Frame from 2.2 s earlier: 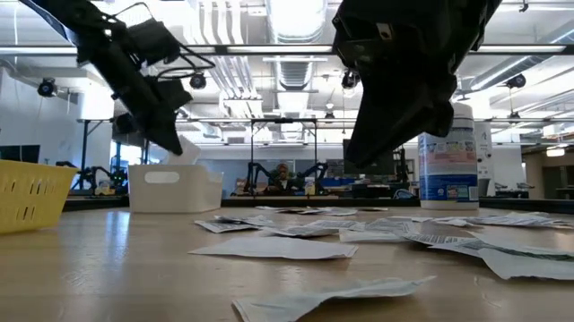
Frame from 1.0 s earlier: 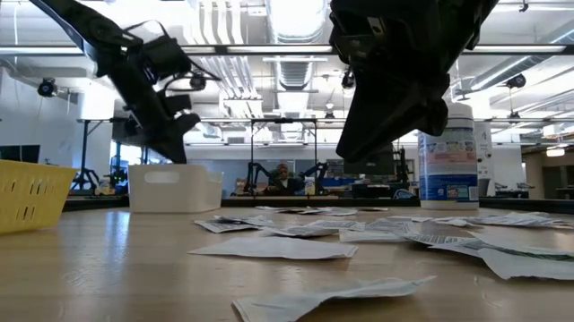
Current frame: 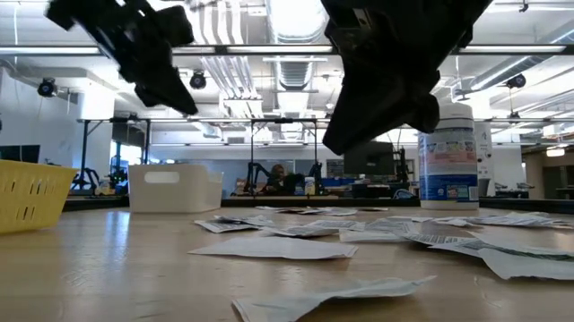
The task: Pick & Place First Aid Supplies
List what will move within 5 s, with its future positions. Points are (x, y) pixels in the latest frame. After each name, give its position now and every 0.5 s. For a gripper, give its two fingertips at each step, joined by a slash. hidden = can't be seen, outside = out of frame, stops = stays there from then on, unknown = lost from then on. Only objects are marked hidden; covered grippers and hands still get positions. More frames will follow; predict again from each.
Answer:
white printed sachet: (245, 221) (245, 221) (245, 221) (245, 220) (246, 219) (247, 219) (247, 219) (247, 219) (245, 220) (246, 212) (299, 179)
robot's left gripper: (193, 109)/(191, 103) (182, 109)/(177, 103) (206, 170)/(202, 167) (223, 190)/(224, 190) (217, 219)/(220, 220) (216, 222)/(218, 223) (214, 224)/(216, 225) (212, 226)/(215, 227) (212, 227)/(214, 228) (211, 206)/(212, 206) (207, 174)/(208, 172)
robot's right gripper: (329, 145)/(335, 151) (296, 120)/(309, 132) (280, 141)/(295, 152) (277, 145)/(291, 156) (275, 142)/(288, 151) (280, 152)/(293, 162) (261, 180)/(275, 188) (257, 213)/(272, 221) (257, 217)/(262, 219) (257, 211)/(258, 211) (305, 170)/(305, 170)

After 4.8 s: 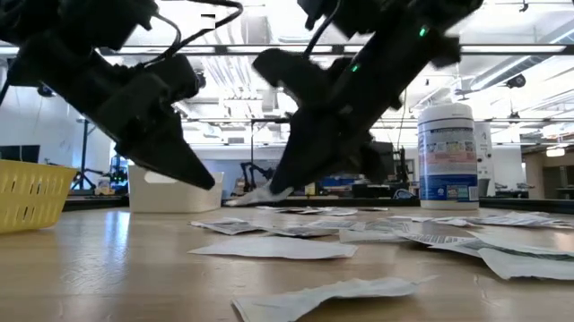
white printed sachet: (259, 196) (360, 154) (496, 105) hidden hidden hidden hidden hidden hidden hidden hidden
robot's left gripper: (209, 181)/(210, 180) (203, 175)/(204, 173) (202, 176)/(203, 174) (202, 176)/(203, 175) (202, 176)/(203, 175) (202, 176)/(203, 174) (204, 174)/(205, 172) (206, 170)/(205, 167) (209, 162)/(203, 154) (230, 164)/(228, 162) (218, 222)/(218, 222)
robot's right gripper: (275, 190)/(275, 190) (370, 146)/(370, 146) (509, 97)/(509, 97) outside outside outside outside outside outside outside/(449, 13) (410, 7)/(410, 23)

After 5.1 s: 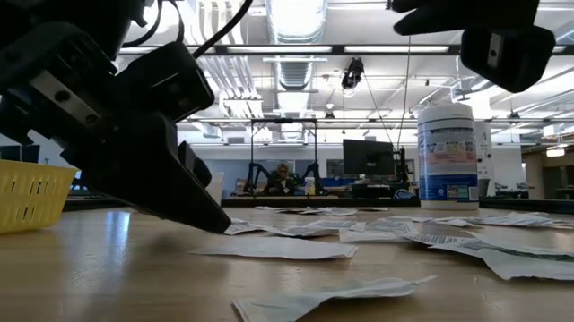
sheet of wrapped adhesive bandages: (276, 248) (274, 245) (262, 241) (256, 244) (254, 245) (252, 246) stops
robot's left gripper: (220, 221)/(219, 221) (207, 248)/(207, 248) (183, 278)/(183, 278) (167, 289)/(167, 289) (162, 292)/(162, 292) (161, 293)/(161, 293) (161, 293)/(161, 293) (160, 293)/(160, 293) (169, 284)/(169, 284) (170, 282)/(170, 282) (170, 278)/(170, 278)
robot's right gripper: (396, 15)/(398, 30) (370, 113)/(375, 125) (318, 148)/(337, 174) (314, 189)/(332, 210) (330, 171)/(317, 171) (325, 185)/(301, 168) (337, 218)/(308, 196) (323, 269)/(298, 240) (314, 271)/(296, 245) (327, 289)/(317, 276) (329, 318)/(328, 318)

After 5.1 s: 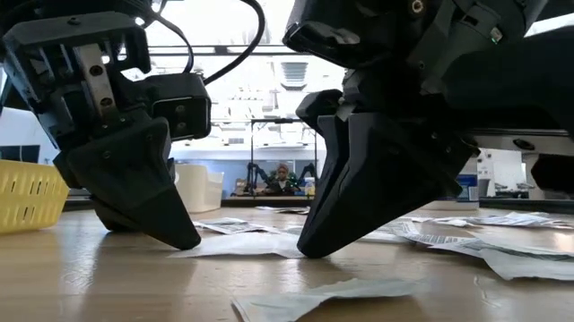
sheet of wrapped adhesive bandages: (248, 244) (264, 244) (276, 228) (273, 221) (269, 221) (268, 216) (274, 209) (275, 199) (269, 184) (262, 170) (231, 88)
robot's left gripper: (173, 265)/(173, 265) (191, 183)/(191, 183) (193, 180)/(193, 180) (210, 171)/(184, 167) (221, 177)/(197, 184) (232, 217)/(214, 233) (243, 202)/(230, 217) (236, 210)/(235, 210) (232, 211)/(231, 211) (224, 166)/(224, 166) (203, 88)/(203, 88)
robot's right gripper: (328, 309)/(327, 308) (324, 254)/(324, 254) (313, 207)/(313, 207) (306, 201)/(306, 201) (301, 205)/(301, 205) (289, 192)/(289, 192) (283, 184)/(283, 184) (273, 173)/(273, 173) (276, 163)/(280, 168) (324, 78)/(326, 89) (390, 108)/(388, 113)

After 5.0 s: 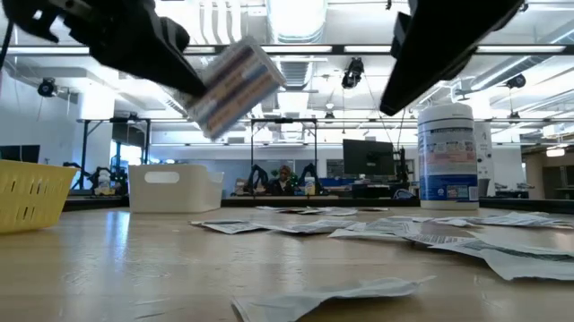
sheet of wrapped adhesive bandages: (231, 88) (198, 87) (190, 108) (186, 136) (182, 154) hidden hidden hidden hidden hidden hidden
robot's left gripper: (203, 88)/(203, 88) (178, 88)/(178, 88) (179, 105)/(179, 105) (174, 136)/(174, 136) (171, 156)/(171, 156) (169, 158)/(170, 158) (168, 152)/(173, 153) (207, 113)/(208, 111) (218, 88)/(214, 83) (238, 132)/(234, 130) (225, 180)/(223, 182)
robot's right gripper: (390, 108)/(388, 113) (406, 110)/(405, 115) (394, 108)/(395, 112) (388, 105)/(389, 109) (387, 107)/(388, 111) (384, 106)/(385, 110) (381, 103)/(382, 107) (384, 109)/(386, 114) (372, 109)/(375, 113) (372, 110)/(375, 114) (336, 147)/(340, 149)

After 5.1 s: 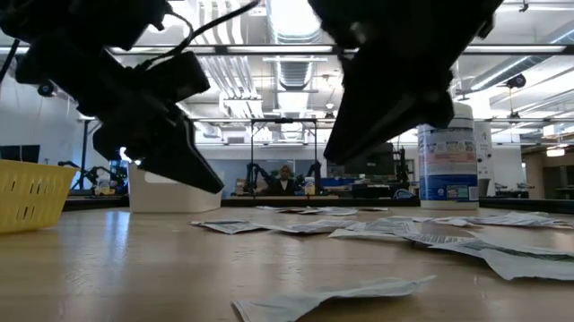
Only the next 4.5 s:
robot's left gripper: (218, 184)/(217, 185) (197, 199)/(198, 202) (187, 210)/(188, 212) (196, 205)/(197, 206) (187, 224)/(188, 226) (184, 228)/(186, 229) (183, 229)/(184, 231) (181, 229)/(183, 229) (181, 228)/(183, 229) (185, 221)/(187, 222)
robot's right gripper: (330, 159)/(335, 161) (271, 151)/(277, 153) (248, 154)/(254, 157) (250, 177)/(256, 180) (245, 183)/(252, 186) (238, 192)/(254, 201) (248, 209)/(265, 218) (232, 214)/(250, 226) (225, 217)/(240, 227) (228, 217)/(228, 217)

